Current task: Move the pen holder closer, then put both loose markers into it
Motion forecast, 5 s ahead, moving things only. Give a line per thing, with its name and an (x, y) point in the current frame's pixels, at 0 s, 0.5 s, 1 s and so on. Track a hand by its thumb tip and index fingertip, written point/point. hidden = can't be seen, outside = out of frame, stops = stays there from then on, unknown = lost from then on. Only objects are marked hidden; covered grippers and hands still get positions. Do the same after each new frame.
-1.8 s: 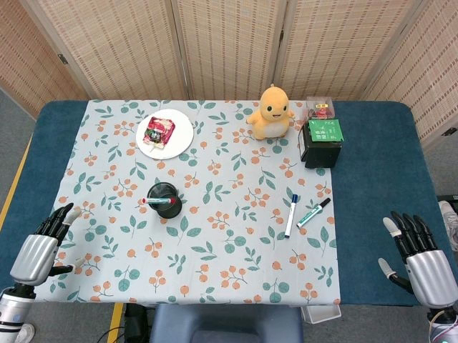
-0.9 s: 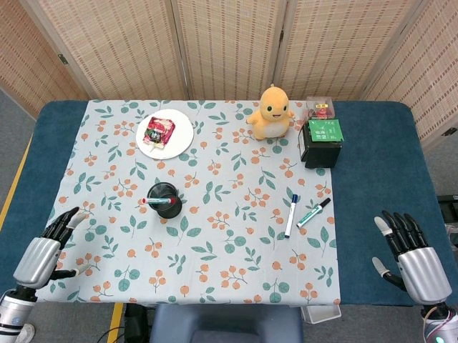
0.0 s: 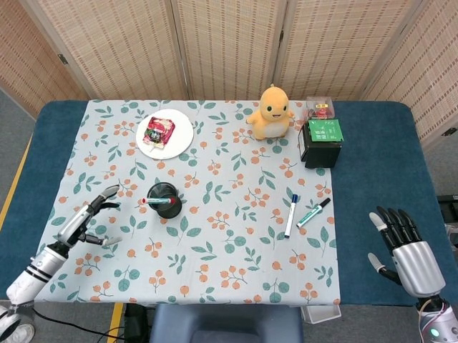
black pen holder: (165, 200) (165, 200) (165, 200) (167, 201) (171, 205) (171, 208) (180, 213) (200, 217) (228, 223) (235, 227) (235, 227)
red-capped marker: (159, 201) (159, 201) (159, 201) (161, 201) (164, 202) (166, 205) (176, 209) (195, 215) (223, 222) (231, 226) (231, 226)
left robot hand: (122, 239)/(119, 187) (132, 227)/(130, 180) (147, 219)/(146, 176) (164, 219)/(164, 177) (175, 219)/(175, 177) (179, 219)/(179, 179) (189, 226)/(193, 185) (210, 232)/(217, 190) (238, 238)/(245, 197) (243, 243)/(249, 197) (226, 242)/(234, 193)
right robot hand: (369, 254)/(370, 213) (371, 251)/(374, 210) (374, 249)/(378, 208) (377, 248)/(382, 207) (382, 248)/(389, 207) (382, 249)/(390, 207) (382, 252)/(390, 209) (385, 256)/(394, 213) (390, 263)/(399, 219) stops

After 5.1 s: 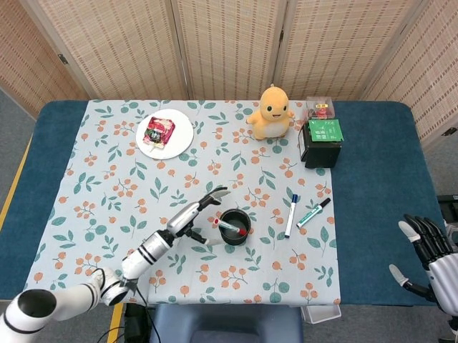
left robot hand: (221, 242)/(230, 191) (125, 257)/(122, 206) (80, 254)/(67, 205) (72, 247)/(55, 200) (72, 244)/(54, 198) stops
right robot hand: (390, 265)/(399, 222) (375, 261)/(377, 219) (352, 248)/(339, 215) (328, 235)/(311, 216) (314, 231)/(300, 219) (306, 230)/(296, 224) (295, 229)/(287, 223) (289, 227)/(281, 224) (289, 226)/(282, 222) (291, 225)/(285, 222) (290, 225)/(284, 219)

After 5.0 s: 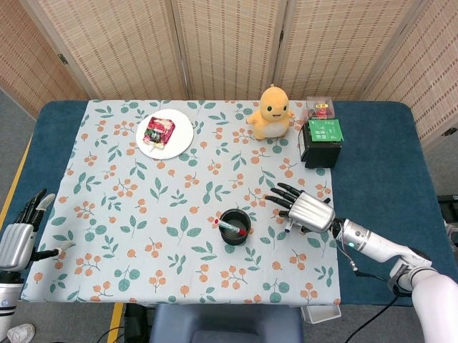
blue-capped white marker: (293, 214) (271, 220) (242, 227) (232, 234) (236, 234) stops
right robot hand: (291, 224)/(286, 219) (270, 231)/(267, 222) (241, 233)/(240, 223) (232, 237)/(224, 212) (258, 231)/(243, 186) (303, 220)/(288, 196) (318, 223)/(304, 211) (312, 224)/(301, 214) (308, 224)/(298, 215) (305, 224)/(296, 215) (304, 224)/(298, 218)

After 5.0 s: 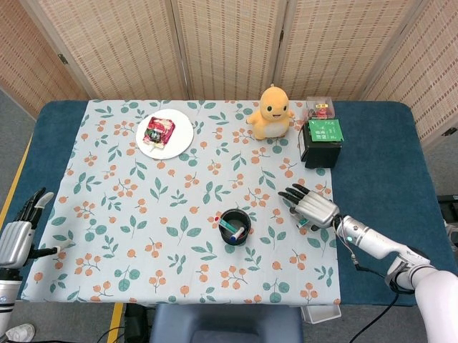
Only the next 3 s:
black-capped green marker: (313, 213) (313, 212) (306, 210) (269, 214) (233, 225) (233, 229) (233, 229)
left robot hand: (71, 241)/(54, 193) (69, 241)/(52, 193) (72, 242)/(55, 193) (70, 241)/(52, 192) (67, 240)/(49, 191) (65, 240)/(45, 192) (63, 241)/(44, 192)
right robot hand: (304, 224)/(298, 218) (306, 223)/(300, 218) (298, 223)/(296, 214) (260, 223)/(266, 215) (234, 222)/(245, 214) (252, 220)/(249, 199) (303, 220)/(292, 176)

